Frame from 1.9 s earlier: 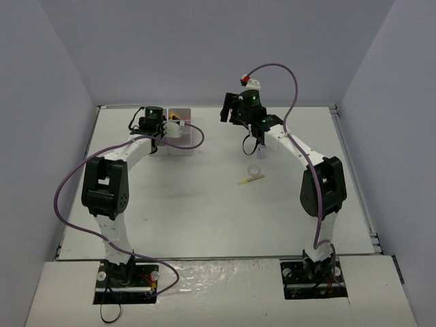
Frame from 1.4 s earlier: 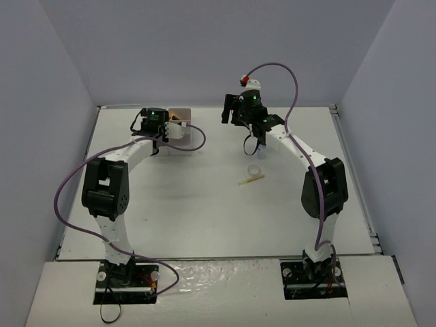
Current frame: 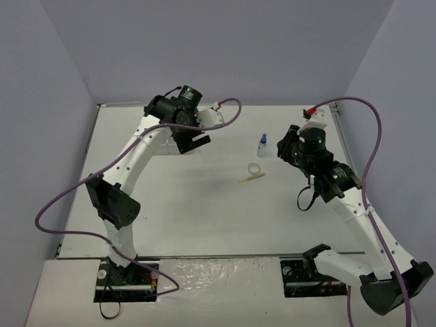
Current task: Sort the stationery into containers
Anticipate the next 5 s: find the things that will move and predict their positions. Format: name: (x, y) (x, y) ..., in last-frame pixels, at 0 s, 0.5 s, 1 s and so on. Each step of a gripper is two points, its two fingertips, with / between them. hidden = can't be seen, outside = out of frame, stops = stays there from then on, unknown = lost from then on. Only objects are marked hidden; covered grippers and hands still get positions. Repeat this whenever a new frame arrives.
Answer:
clear tape roll: (254, 170) (254, 170) (254, 170) (253, 169) (237, 161) (203, 143) (177, 128) (176, 127) (176, 127) hidden hidden
robot's left gripper: (178, 132)/(186, 152) (150, 145)/(167, 156) (139, 133)/(158, 142) (136, 133)/(155, 141) (133, 134)/(153, 142) (117, 136)/(137, 138) (114, 138)/(135, 139) (113, 138)/(133, 139) (115, 138)/(135, 139) (157, 118)/(167, 124) (171, 129)/(176, 132)
robot's right gripper: (277, 146)/(283, 147) (257, 169)/(266, 171) (257, 166)/(264, 167) (258, 167)/(261, 168) (255, 167)/(257, 167) (189, 113)/(191, 113) (182, 127)/(184, 127) (178, 130)/(187, 127) (174, 98)/(184, 96) (196, 112)/(200, 111) (225, 108)/(230, 108)

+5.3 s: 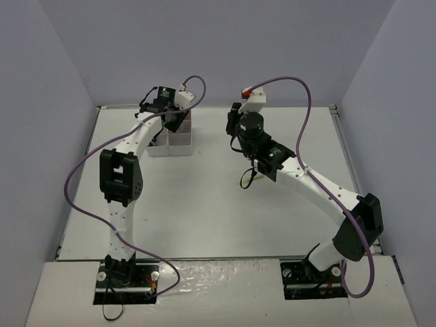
small bottle with blue cap: hidden hidden hidden (262, 146) (262, 147) (261, 147) (261, 147) hidden hidden hidden (186, 142)
robot's left gripper: (173, 125)/(178, 129) (177, 127)/(182, 130) (175, 127)/(179, 131) (172, 107)/(184, 115) (146, 110)/(160, 116) (133, 115)/(148, 120) (117, 116)/(132, 119) (114, 118)/(129, 120) (113, 119)/(129, 121) (116, 119)/(131, 121) (188, 109)/(200, 121)
robot's right gripper: (229, 114)/(234, 114) (231, 116)/(237, 116) (233, 120)/(238, 120) (257, 122)/(281, 126) (253, 139)/(270, 141) (259, 143)/(267, 144) (249, 136)/(257, 136) (174, 121)/(182, 118) (176, 133)/(183, 130) (177, 135)/(194, 129) (279, 103)/(300, 109)

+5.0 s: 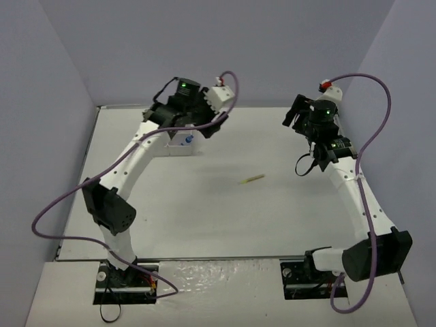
yellow highlighter pen: (251, 179) (251, 179) (251, 175) (240, 148) (181, 75) (157, 91) (152, 101) (152, 105) (158, 114) hidden hidden
robot's left gripper: (208, 116)/(218, 129) (249, 172)/(255, 186) (254, 179)/(255, 181) (246, 143)/(248, 145) (142, 59)/(144, 59) (154, 87)/(156, 88) (150, 93)/(152, 93) (153, 100)/(155, 100) (152, 106)/(165, 111) (128, 87)/(146, 91) (89, 137)/(111, 139)
robot's right gripper: (289, 114)/(309, 121) (311, 144)/(329, 154) (311, 147)/(329, 156) (311, 146)/(328, 156) (310, 145)/(327, 155) (309, 145)/(325, 154) (301, 138)/(316, 147) (302, 137)/(318, 146) (302, 136)/(320, 146) (299, 140)/(325, 152) (299, 151)/(324, 164)

